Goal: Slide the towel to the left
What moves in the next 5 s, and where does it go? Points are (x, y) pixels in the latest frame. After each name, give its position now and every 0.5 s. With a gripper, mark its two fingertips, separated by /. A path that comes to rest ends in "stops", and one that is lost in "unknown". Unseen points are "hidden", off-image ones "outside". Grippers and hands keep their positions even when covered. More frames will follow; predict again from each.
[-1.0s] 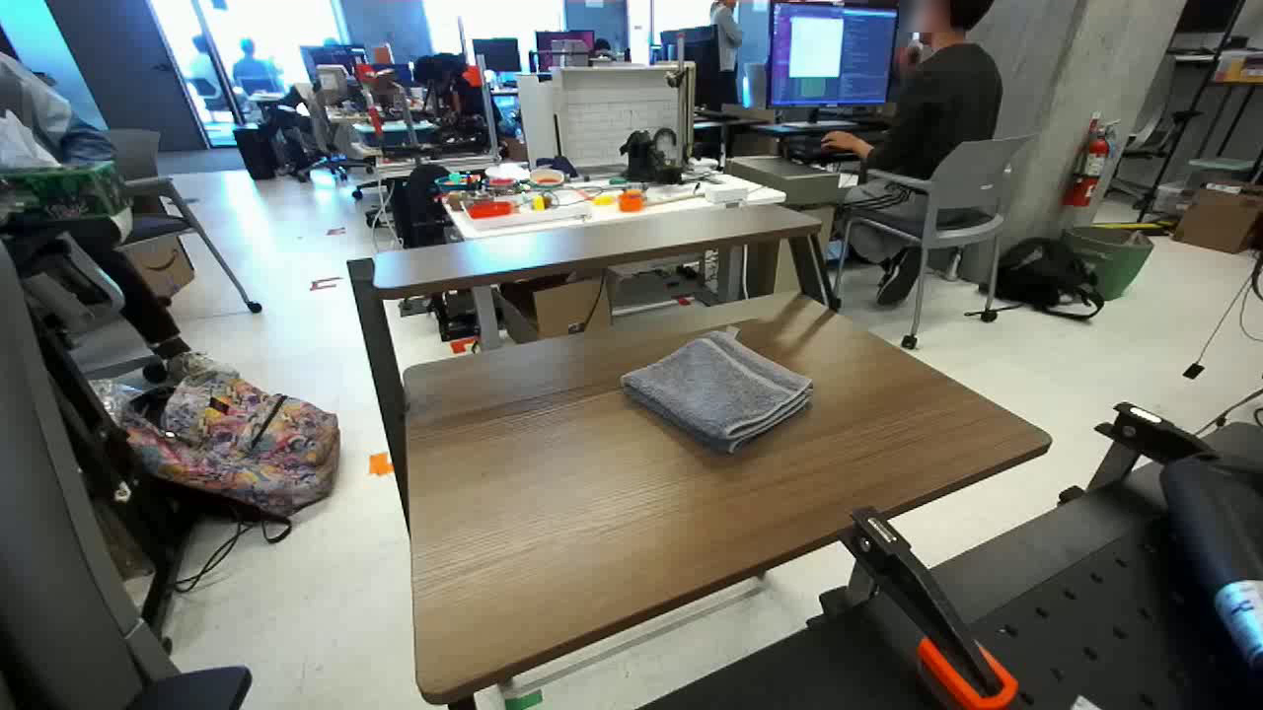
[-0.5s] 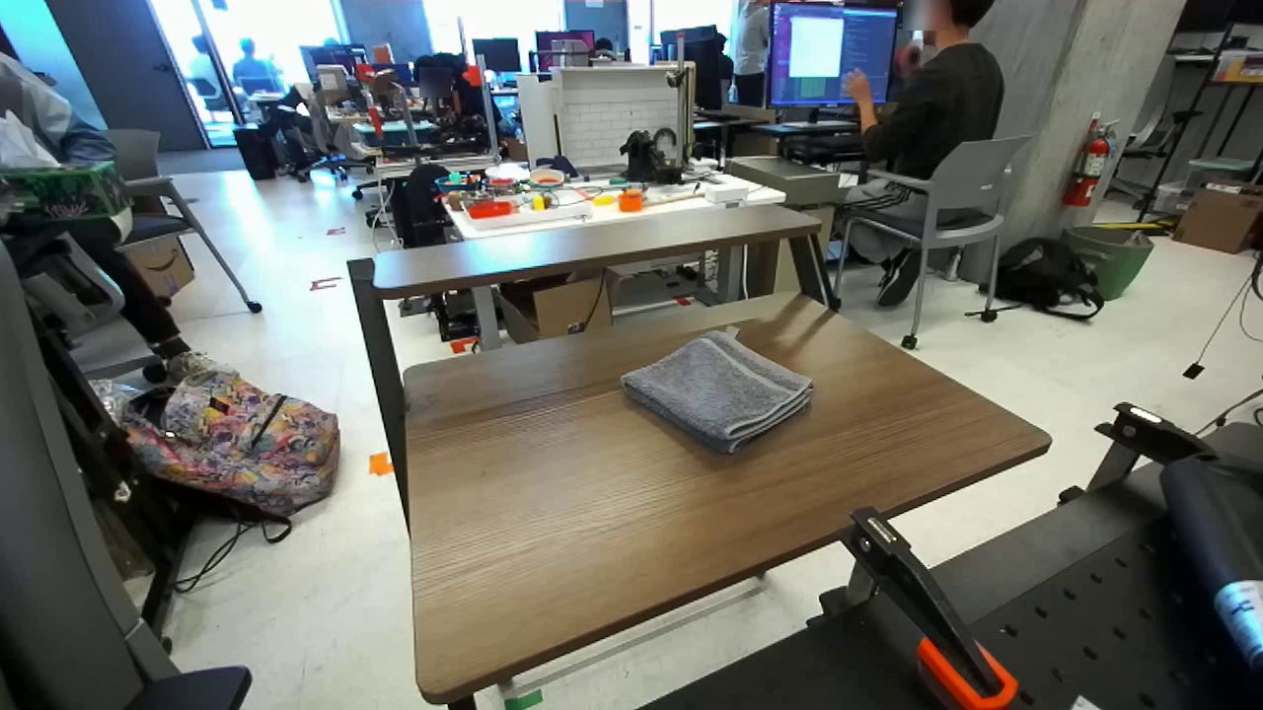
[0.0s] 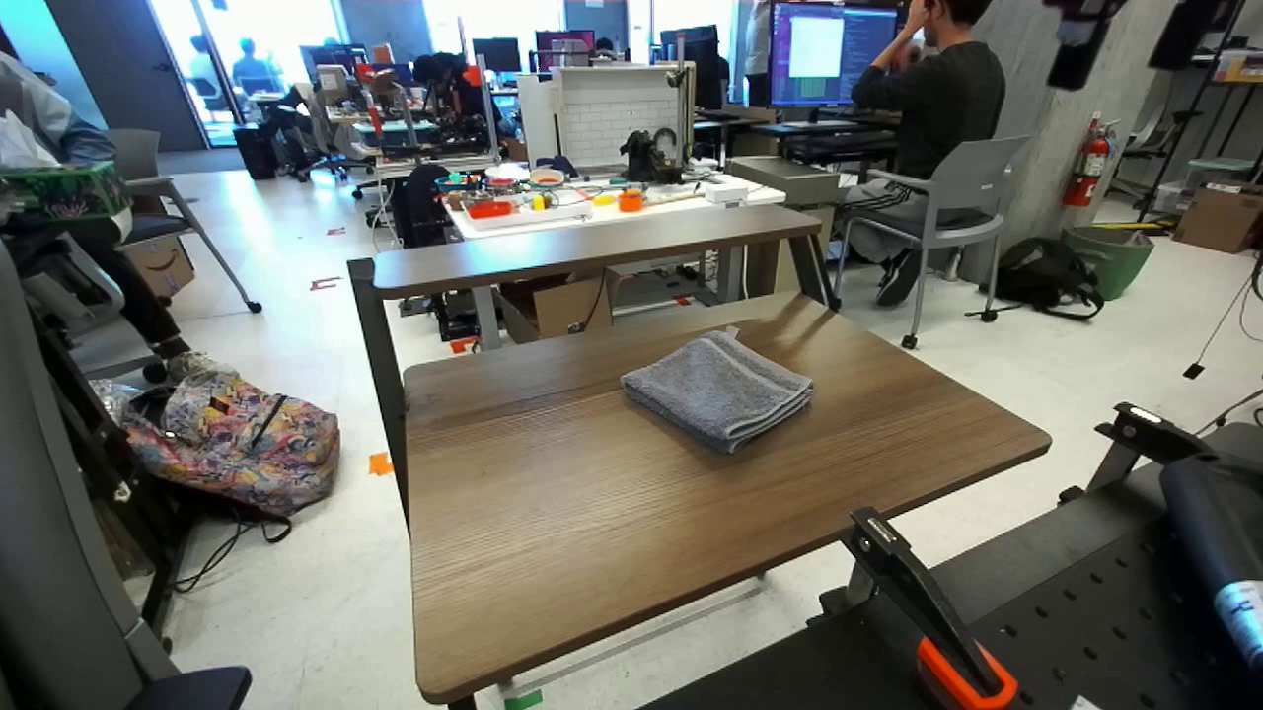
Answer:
folded gray towel: (716, 389) (716, 389) (716, 389) (716, 389) (724, 387) (733, 386) (752, 382) (801, 367) (828, 356) (843, 347) (847, 343)
gripper: (1162, 68)/(1069, 88) (977, 190)/(889, 202) (846, 273)/(763, 281) (771, 311)/(692, 316) (744, 353)/(672, 359) (746, 374)/(677, 380) (776, 364)/(708, 370) (823, 359)/(757, 364) (857, 343)/(791, 341) (879, 342)/(815, 335) (880, 328)/(816, 321)

